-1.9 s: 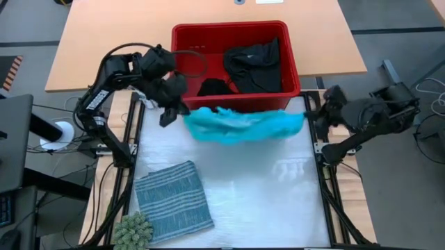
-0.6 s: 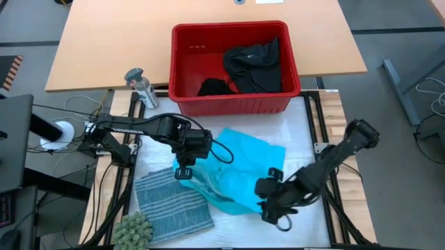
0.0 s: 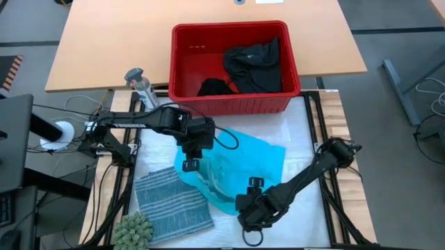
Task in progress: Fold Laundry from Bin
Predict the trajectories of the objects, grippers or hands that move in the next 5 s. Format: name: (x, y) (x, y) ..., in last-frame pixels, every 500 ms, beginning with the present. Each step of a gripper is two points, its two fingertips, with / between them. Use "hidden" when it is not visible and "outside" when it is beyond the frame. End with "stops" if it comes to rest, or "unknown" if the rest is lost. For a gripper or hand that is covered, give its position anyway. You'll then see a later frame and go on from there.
left gripper: (195, 160)/(204, 152) (197, 161)/(201, 157) (188, 167)/(191, 164) (181, 183)/(187, 178) (185, 201)/(195, 204) (185, 211)/(196, 219) (188, 208)/(198, 217) (191, 203)/(199, 212) (191, 201)/(198, 209) (189, 203)/(193, 208) (187, 204)/(190, 207)
right gripper: (237, 198)/(239, 212) (235, 196)/(238, 205) (233, 196)/(236, 201) (231, 196)/(233, 199) (227, 195)/(229, 198) (225, 194)/(227, 198) stops

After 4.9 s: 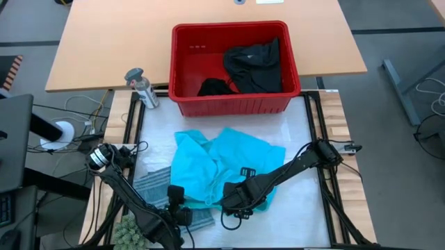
turquoise shorts: (226, 171) (226, 171) (226, 170) (230, 163) (237, 145) (239, 139) (235, 141) stops
left gripper: (188, 204)/(190, 207) (186, 203)/(189, 205) (187, 194)/(189, 197) (191, 170)/(193, 173) (195, 137)/(197, 136) (197, 126)/(199, 124) (196, 127)/(198, 125) (195, 123)/(197, 121) (195, 121)/(197, 119) stops
right gripper: (222, 197)/(224, 200) (225, 197)/(227, 200) (237, 189)/(239, 192) (262, 164)/(264, 167) (271, 134)/(272, 137) (268, 118)/(273, 124) (270, 116)/(273, 128) (253, 151)/(260, 166) (226, 181)/(237, 194) (218, 173)/(230, 187) (227, 170)/(237, 185)

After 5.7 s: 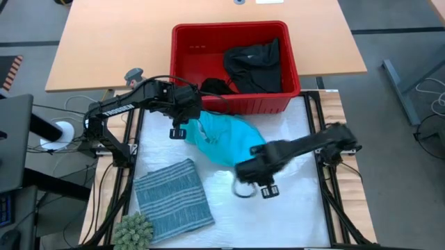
turquoise shorts: (232, 141) (232, 141) (232, 141) (232, 141) (232, 141) (231, 140) (229, 138) (233, 134) (250, 122) (259, 105) (255, 112)
left gripper: (194, 117)/(196, 115) (194, 117)/(196, 115) (194, 117)/(196, 115) (194, 117)/(196, 115) (194, 117)/(196, 115) (194, 117)/(196, 115) (190, 117)/(192, 115) (186, 116)/(188, 114) (188, 104)/(190, 101) (197, 85)/(197, 82) (197, 103)/(198, 101)
right gripper: (240, 167)/(248, 181) (250, 176)/(259, 187) (249, 173)/(258, 181) (248, 171)/(256, 177) (248, 171)/(254, 175) (250, 169)/(252, 172) (248, 163)/(250, 165) (273, 134)/(275, 137) (306, 97)/(307, 100) (324, 76)/(325, 79) (319, 95)/(319, 98)

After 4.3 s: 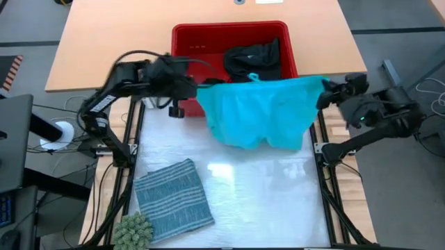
turquoise shorts: (259, 110) (259, 97) (250, 135) (246, 166) (246, 179) (245, 187) stops
left gripper: (197, 90)/(197, 87) (197, 77)/(197, 74) (196, 142)/(198, 140) (195, 187)/(197, 185) (189, 201)/(191, 199) (182, 208)/(189, 203) (192, 189)/(202, 180) (203, 162)/(211, 151) (195, 166)/(197, 151) (199, 144)/(209, 129) (201, 139)/(209, 122)
right gripper: (322, 81)/(323, 83) (327, 69)/(327, 72) (306, 135)/(307, 137) (291, 191)/(291, 194) (284, 220)/(285, 222) (285, 228)/(287, 238) (277, 194)/(279, 207) (260, 151)/(259, 165) (243, 141)/(241, 155) (254, 138)/(250, 149) (256, 140)/(252, 150)

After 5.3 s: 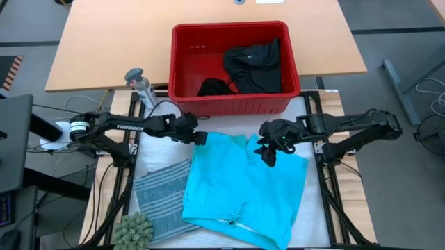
turquoise shorts: (244, 190) (244, 190) (244, 190) (244, 190) (244, 190) (244, 189) (244, 188) (241, 181) (238, 174) stops
left gripper: (203, 136)/(210, 118) (202, 135)/(209, 117) (201, 138)/(209, 119) (201, 138)/(209, 122) (202, 139)/(208, 124) (205, 136)/(210, 123) (206, 133)/(208, 132) (205, 130)/(206, 132) stops
right gripper: (257, 142)/(254, 151) (257, 142)/(254, 151) (257, 142)/(254, 151) (256, 146)/(253, 155) (254, 150)/(253, 158) (243, 162)/(243, 168) (251, 172)/(251, 175) (240, 169)/(242, 171) (235, 151)/(236, 154) (241, 161)/(240, 166) (225, 185)/(226, 196)

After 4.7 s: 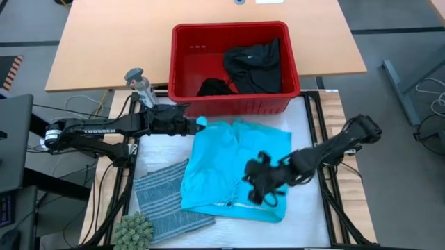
turquoise shorts: (237, 171) (237, 171) (237, 171) (237, 171) (237, 171) (237, 172) (236, 173) (238, 174) (243, 174) (248, 174) (253, 177)
left gripper: (204, 126)/(205, 128) (202, 129)/(204, 131) (202, 131)/(203, 132) (202, 131)/(203, 133) (202, 132)/(203, 134) (203, 132)/(204, 134) (204, 132)/(205, 133) (205, 131)/(207, 133) (207, 130)/(209, 131) (221, 134)/(223, 136) (237, 132)/(239, 133)
right gripper: (243, 174)/(243, 180) (212, 192)/(215, 207) (189, 204)/(197, 219) (181, 203)/(190, 216) (180, 201)/(189, 212) (181, 202)/(187, 210) (182, 204)/(185, 209) (187, 207)/(189, 210) (200, 212)/(202, 214) (216, 213)/(218, 215) (237, 207)/(239, 210)

